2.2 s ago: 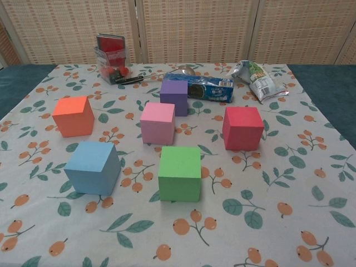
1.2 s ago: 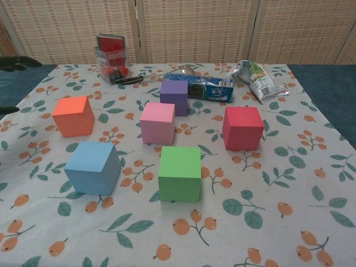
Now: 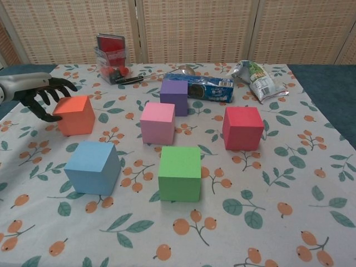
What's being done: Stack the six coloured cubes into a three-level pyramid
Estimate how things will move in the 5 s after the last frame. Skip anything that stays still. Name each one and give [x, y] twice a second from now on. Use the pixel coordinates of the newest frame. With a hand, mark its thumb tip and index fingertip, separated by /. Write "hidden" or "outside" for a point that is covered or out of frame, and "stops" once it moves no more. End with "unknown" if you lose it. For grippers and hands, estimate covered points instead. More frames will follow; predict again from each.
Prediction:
orange cube: [75, 115] [97, 104] [119, 109] [130, 114] [130, 118] [134, 121] [136, 123] stops
pink cube: [158, 123] [158, 123] [158, 123] [164, 125] [164, 125] [165, 125] [167, 125] [168, 125] stops
left robot hand: [61, 118]/[76, 90] [82, 106]/[97, 85] [106, 110]/[120, 89] [119, 116]/[131, 93] [120, 120]/[132, 98] [124, 124]/[137, 102] [126, 126]/[139, 103] [128, 126]/[141, 103] [129, 126]/[143, 101] [129, 128]/[145, 99] [125, 130]/[144, 98]

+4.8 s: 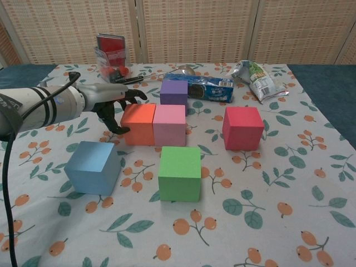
purple cube: [174, 98] [174, 98] [174, 98] [174, 98] [174, 98] [174, 98] [174, 93] [206, 77] [282, 67] [327, 96] [324, 111]
left robot hand: [129, 130]/[146, 99] [120, 131]/[141, 96] [87, 81]/[103, 38] [17, 93]/[38, 46] [0, 97]/[12, 52] [0, 99]/[5, 53] outside outside outside outside outside
right robot hand: outside outside outside [292, 93]/[258, 43] [204, 84]/[181, 50] [183, 98]/[167, 68] [178, 97]/[166, 74] [209, 80]/[199, 56] [288, 70]/[273, 41] [329, 98]/[305, 61] [305, 108]/[276, 63]

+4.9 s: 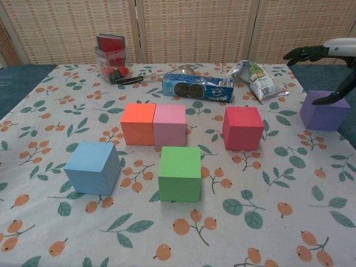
red cube: [243, 129] [243, 129] [243, 129] [242, 128] [221, 123] [206, 125] [203, 126] [202, 125] [202, 125] [200, 125] [198, 125]
right robot hand: [313, 103]/[284, 58] [278, 126]/[251, 79] [256, 131]/[237, 86] [251, 136]/[235, 106] [229, 131]/[217, 101] [214, 132]/[201, 103] [209, 133]/[198, 105] [209, 132]/[197, 104] [208, 133]/[197, 104] [207, 132]/[196, 105] [203, 133]/[194, 105]

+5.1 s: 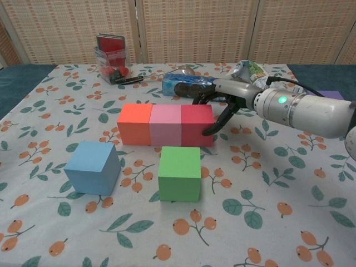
light blue cube: [93, 168] [93, 168] [93, 168] [93, 168] [93, 168] [93, 168] [93, 168] [93, 168] [92, 167] [91, 147] [107, 82]
left robot hand: outside outside outside outside outside [0, 110]/[3, 67] [13, 137]/[48, 86] [60, 168]/[100, 115] [85, 180]/[120, 136] [90, 156]/[113, 128] [106, 88]/[128, 63]
right robot hand: [202, 133]/[193, 105] [204, 136]/[188, 100] [214, 136]/[194, 92] [226, 121]/[208, 80] [213, 122]/[196, 82] [214, 121]/[196, 80] [271, 83]/[250, 34] [355, 55]/[339, 7] [355, 65]/[350, 18] [355, 68]/[352, 22] outside

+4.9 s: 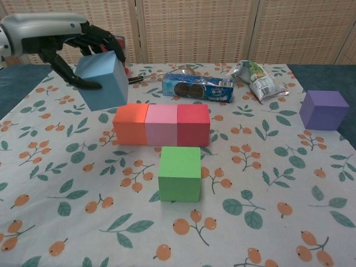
light blue cube: [102, 81] [125, 86] [140, 91] [143, 97] stops
left robot hand: [101, 87]/[124, 61] [126, 92]/[146, 70] [141, 96]/[161, 77] [145, 102]/[165, 84] [146, 104]/[165, 86] [145, 105]/[168, 82] [145, 104]/[170, 80] stops

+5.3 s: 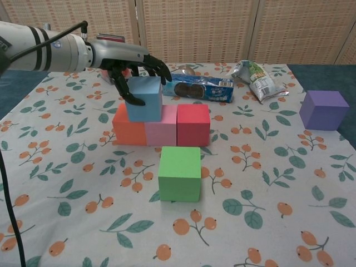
green cube: [180, 174] [180, 174] [180, 174] [180, 174] [180, 174] [180, 174] [180, 174] [179, 173] [188, 151] [203, 106] [204, 77]
left robot hand: [145, 104]/[170, 81] [144, 106]/[175, 77] [141, 100]/[174, 66] [111, 91]/[140, 52] [57, 96]/[80, 52] [40, 112]/[62, 64] [38, 118]/[61, 69] [36, 118]/[59, 69] [35, 117]/[57, 68] [37, 117]/[58, 69] [38, 118]/[58, 72]
right robot hand: outside outside outside outside outside [301, 161]/[258, 91] [232, 183]/[199, 115] [200, 186]/[178, 129] [203, 160]/[188, 122] [217, 109]/[206, 81] [217, 74]/[206, 54]

